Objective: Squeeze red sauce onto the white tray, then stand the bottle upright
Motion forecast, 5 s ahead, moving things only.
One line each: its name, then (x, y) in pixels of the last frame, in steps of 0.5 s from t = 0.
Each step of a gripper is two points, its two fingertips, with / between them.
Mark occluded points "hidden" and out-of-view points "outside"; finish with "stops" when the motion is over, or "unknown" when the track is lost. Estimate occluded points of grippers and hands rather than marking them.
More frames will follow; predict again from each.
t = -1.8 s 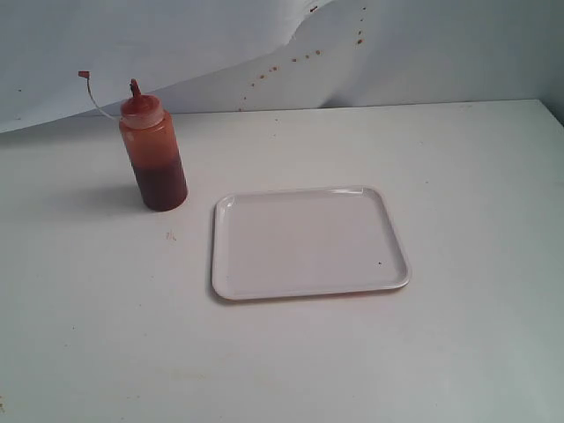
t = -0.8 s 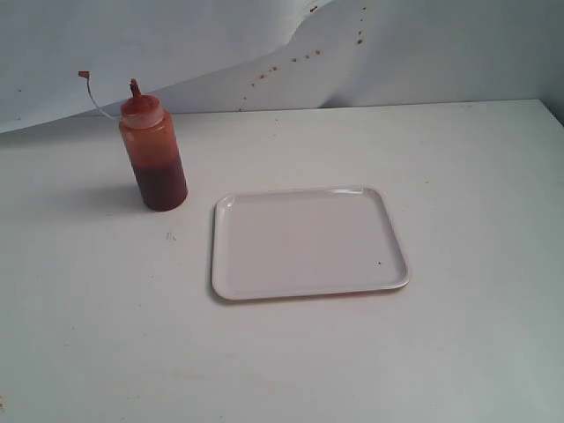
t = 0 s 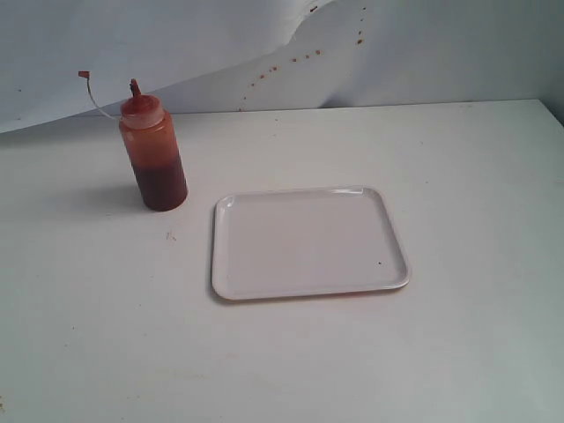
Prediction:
robot's left gripper: outside outside outside outside outside/(10, 125) (30, 174)/(99, 163) outside/(64, 134) (37, 147)/(103, 147) (37, 149)/(104, 142) (47, 137)/(123, 149) (2, 135)/(89, 140)

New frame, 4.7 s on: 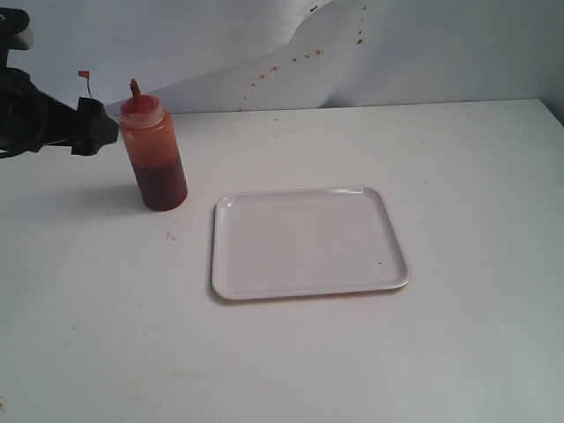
robot's left gripper: (36, 121)/(115, 131) (15, 145)/(99, 152) (70, 164)/(142, 178) (77, 180)/(142, 174) (129, 166)/(186, 174) (142, 170)/(196, 180) (141, 155)/(195, 164) (140, 174)/(194, 185) (146, 157)/(200, 170) (136, 117)/(193, 127) (134, 124)/(191, 134)

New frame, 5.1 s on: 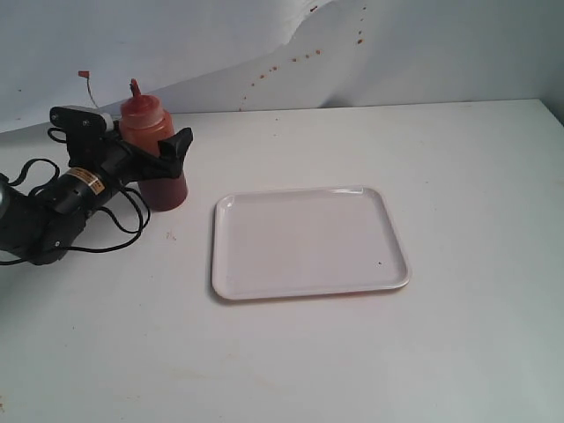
red sauce squeeze bottle: (153, 154) (153, 154) (153, 154) (153, 154) (139, 141) (106, 112) (67, 93) (104, 109) (92, 124) (127, 102) (160, 119)
robot's left gripper: (134, 124)/(191, 134) (139, 168)/(193, 180) (148, 165)/(201, 178) (156, 165)/(192, 173) (151, 164)/(188, 175) (96, 126)/(141, 151) (39, 93)/(82, 141) (74, 90)/(98, 149) (42, 84)/(41, 145) (108, 44)/(84, 100) (169, 88)/(135, 133)

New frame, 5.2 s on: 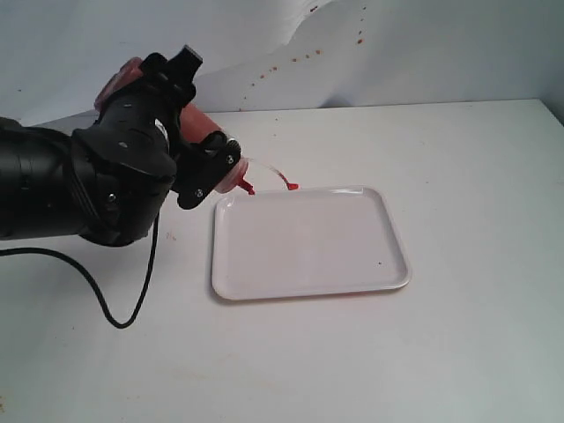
red sauce squeeze bottle: (173, 126) (203, 117) (227, 110) (227, 110) (232, 113) (237, 115) (248, 123) (261, 134) (259, 131) (256, 128) (254, 126)
robot's left gripper: (166, 71)/(130, 116) (222, 50)/(181, 92) (228, 53)/(183, 90) (228, 53)/(183, 90) (232, 55)/(187, 92) (237, 58)/(192, 94) (255, 68)/(209, 101) (269, 77)/(220, 105) (266, 75)/(218, 104) (263, 73)/(214, 102) (257, 70)/(208, 99)
robot's right gripper: outside outside outside outside outside (456, 110)/(456, 110) (364, 86)/(369, 80) (304, 123)/(319, 100) (260, 140)/(285, 108) (241, 140)/(272, 103) (237, 158)/(266, 122)

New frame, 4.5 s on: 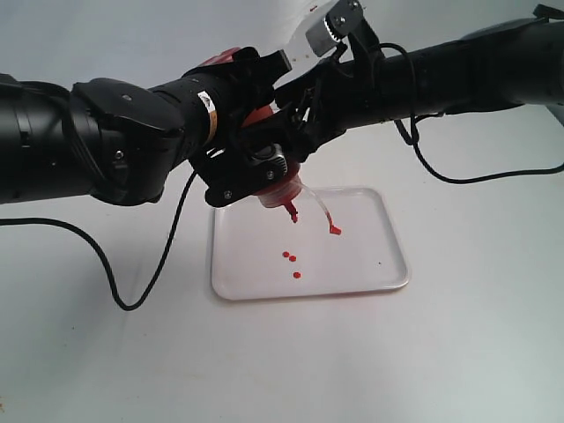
robot's right gripper: (241, 140)/(272, 103) (237, 158)/(266, 122) (240, 154)/(261, 127) (235, 160)/(268, 121) (240, 152)/(262, 125) (241, 152)/(262, 126) (240, 154)/(263, 125) (238, 156)/(275, 119) (250, 169)/(280, 119) (271, 186)/(296, 134) (312, 171)/(331, 129)

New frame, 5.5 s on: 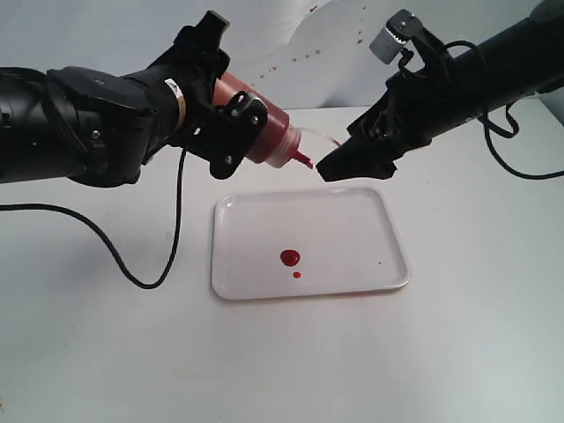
red sauce squeeze bottle: (231, 113) (231, 94) (209, 74) (169, 62) (120, 97) (88, 140) (107, 177) (122, 185) (126, 191) stops
robot's left gripper: (214, 55)/(188, 105) (194, 66)/(203, 122) (184, 74)/(211, 120) (169, 97)/(203, 121) (127, 126)/(168, 143) (78, 166)/(122, 177) (104, 200)/(144, 214) (119, 202)/(156, 219) (121, 202)/(157, 219) stops
robot's right gripper: (321, 172)/(350, 136) (326, 160)/(365, 131) (349, 149)/(401, 125) (363, 128)/(401, 118) (402, 118)/(402, 118) (461, 132)/(461, 131) (474, 137)/(474, 137) (474, 136)/(474, 136) (337, 139)/(361, 134) (215, 154)/(266, 144) (196, 158)/(245, 147)

